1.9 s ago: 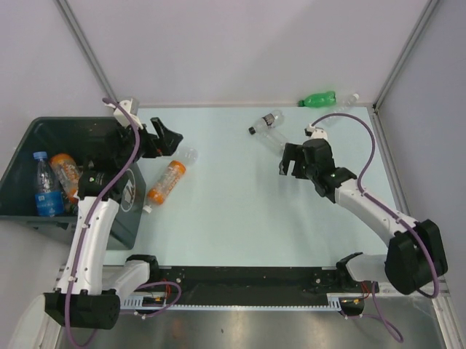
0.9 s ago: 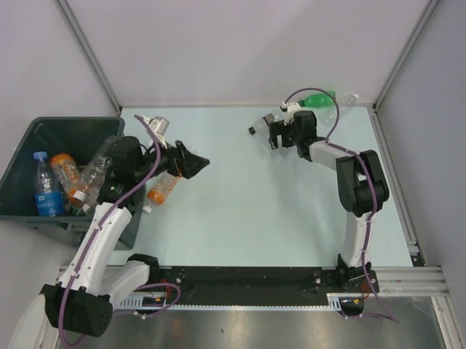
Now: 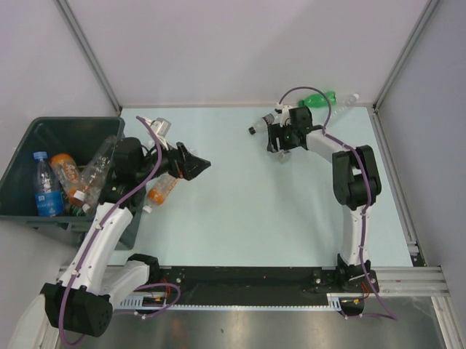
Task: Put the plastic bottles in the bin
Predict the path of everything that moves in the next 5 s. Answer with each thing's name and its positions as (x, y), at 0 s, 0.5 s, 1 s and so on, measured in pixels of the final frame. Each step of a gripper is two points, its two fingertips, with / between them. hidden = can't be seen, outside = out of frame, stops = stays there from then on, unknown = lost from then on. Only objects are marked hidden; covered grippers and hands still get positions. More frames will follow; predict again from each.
clear wide bottle with silver lid: (277, 145) (245, 145) (230, 156) (227, 166) (221, 165) hidden hidden hidden hidden (76, 208) (76, 208)
robot's left gripper: (194, 157)/(210, 163) (201, 161)/(215, 165) (207, 157)/(219, 166) (217, 161)/(222, 168) (208, 157)/(218, 163) (155, 134)/(176, 134) (71, 125)/(98, 112) (51, 133)/(86, 112) (87, 118)/(124, 109) (158, 130)/(186, 133) (182, 147)/(205, 151)
robot's right gripper: (269, 149)/(284, 145) (241, 152)/(254, 143) (226, 169)/(234, 153) (224, 183)/(231, 165) (225, 178)/(238, 157) (252, 169)/(275, 156) (259, 170)/(283, 159) (262, 169)/(286, 159) (270, 165)/(296, 159) (291, 150)/(316, 154) (280, 135)/(299, 144)

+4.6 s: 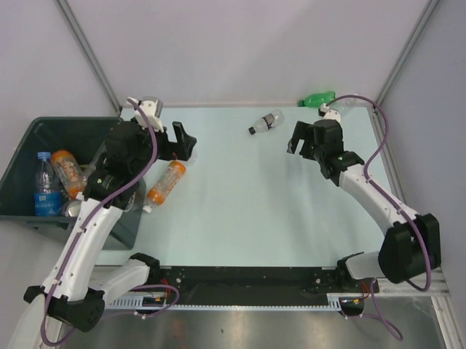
small clear bottle with black cap: (267, 122) (267, 122) (267, 124) (268, 128) (269, 132) (254, 136) (234, 141) (231, 140) (220, 137) (162, 116) (79, 111)
robot's left gripper: (169, 135)/(195, 139) (186, 153)/(209, 157) (188, 153)/(210, 158) (184, 153)/(207, 156) (185, 153)/(207, 157) (200, 158)/(220, 164) (214, 157)/(231, 162) (224, 158)/(237, 160) (221, 156)/(230, 157) (166, 138)/(179, 136) (82, 129)/(97, 121)
robot's right gripper: (291, 143)/(314, 148) (273, 131)/(290, 141) (262, 110)/(277, 123) (263, 115)/(275, 127) (268, 123)/(273, 127) (252, 123)/(259, 127) (230, 137)/(237, 139) (225, 138)/(231, 140) (219, 143)/(232, 146) (248, 141)/(265, 145) (267, 149)/(284, 155)

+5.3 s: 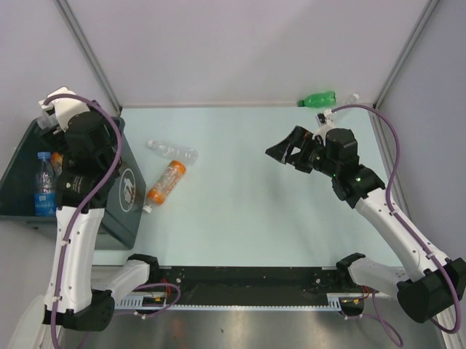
small clear bottle with black cap: (51, 125) (48, 196) (51, 196) (52, 196) (52, 196) (52, 196) (52, 196) (52, 196) (52, 196) (52, 196) hidden
orange bottle with white cap: (165, 185) (165, 185) (165, 185) (165, 185) (165, 185) (165, 185) (166, 186) (169, 188) (149, 158) (126, 123) hidden
robot's left gripper: (66, 139)/(94, 122) (81, 137)/(114, 123) (137, 143)/(166, 143) (166, 156)/(193, 160) (166, 166)/(191, 171) (159, 174)/(182, 180) (160, 179)/(181, 185) (167, 182)/(178, 185) (170, 152)/(183, 155) (121, 106)/(143, 104) (62, 108)/(85, 98)
robot's right gripper: (268, 151)/(285, 157) (276, 156)/(294, 165) (283, 164)/(302, 172) (283, 177)/(302, 186) (283, 185)/(302, 193) (281, 185)/(299, 193) (283, 185)/(300, 194) (285, 185)/(302, 194) (291, 186)/(309, 196) (295, 188)/(313, 199) (303, 182)/(321, 193)

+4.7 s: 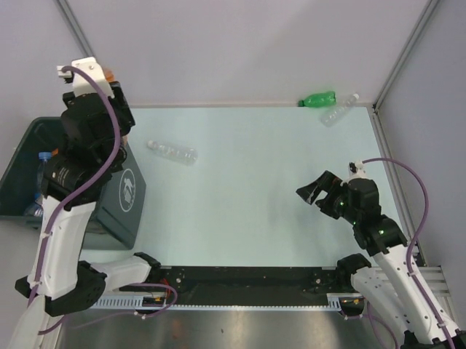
orange bottle with white cap: (114, 105) hidden (72, 113) (75, 144) (70, 147) stops
robot's left gripper: (93, 107)/(116, 101) (41, 120)/(64, 107) (55, 120)/(88, 103) (73, 109)/(108, 96) (124, 105)/(153, 100) (167, 120)/(192, 116) (171, 139)/(193, 129) (174, 155)/(192, 143) (179, 160)/(191, 152) (183, 154)/(197, 149) (151, 143)/(170, 138)
robot's right gripper: (298, 190)/(316, 200) (316, 163)/(334, 175) (318, 162)/(337, 175) (317, 164)/(337, 177) (319, 166)/(339, 180) (317, 167)/(339, 180) (317, 172)/(339, 185) (311, 173)/(331, 185) (306, 172)/(325, 184) (308, 173)/(326, 186) (312, 174)/(330, 187)

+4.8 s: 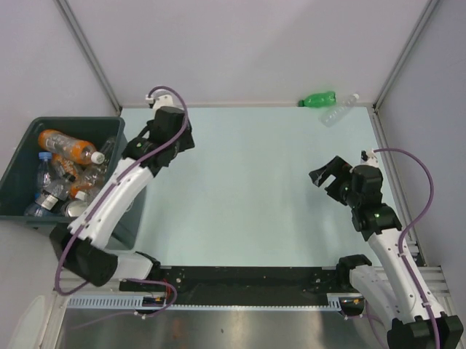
clear bottle with white cap: hidden (102, 105) (38, 120) (47, 154) (52, 173) stops
clear bottle with white cap: (339, 110) (339, 110) (339, 110) (339, 110) (339, 110) (339, 110) (339, 110) (339, 110) (338, 110) (336, 113) (328, 120)
robot's left gripper: (169, 142)/(187, 138) (115, 141)/(136, 135) (56, 159)/(77, 143) (23, 190)/(52, 160) (42, 166)/(76, 143) (138, 127)/(168, 125) (195, 113)/(220, 119) (223, 135)/(243, 141) (226, 140)/(246, 146) (227, 140)/(247, 147) (225, 148)/(246, 156)
robot's right gripper: (312, 173)/(330, 186) (312, 174)/(329, 187) (309, 175)/(327, 188) (306, 174)/(324, 187) (309, 173)/(326, 186) (322, 149)/(336, 166) (339, 123)/(348, 141) (341, 110)/(346, 127) (331, 103)/(342, 118) (336, 109)/(341, 116) (330, 119)/(335, 126)

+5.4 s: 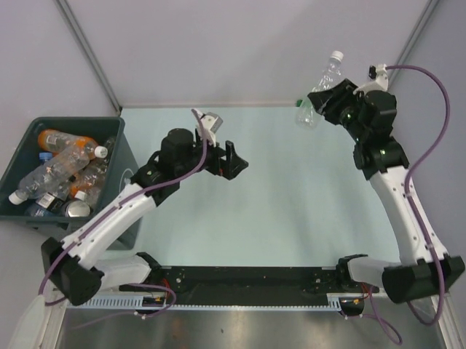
clear bottle with white cap: (49, 173) (49, 173) (49, 173) (49, 173) (49, 173) (49, 173) (49, 173) (49, 173) (45, 173) (41, 171) (38, 170)
clear bottle with white cap: (320, 91) (285, 133) (267, 135) (267, 139) (221, 121) (142, 112) (79, 120) (74, 149) (86, 178) stops
robot's left gripper: (228, 154)/(248, 164) (243, 144)/(253, 159) (266, 160)/(271, 172) (271, 165)/(272, 169) (231, 149)/(240, 154) (144, 137)/(158, 137) (85, 148)/(100, 144) (78, 178)/(97, 170) (65, 182)/(101, 166) (98, 147)/(134, 140) (156, 137)/(186, 139)
robot's right gripper: (312, 95)/(321, 99) (278, 140)/(286, 139) (261, 145)/(268, 142) (258, 148)/(271, 141) (265, 150)/(282, 143) (274, 148)/(292, 144) (279, 144)/(298, 142) (282, 140)/(298, 140) (283, 140)/(299, 141) (298, 133)/(317, 142) (314, 121)/(329, 137)

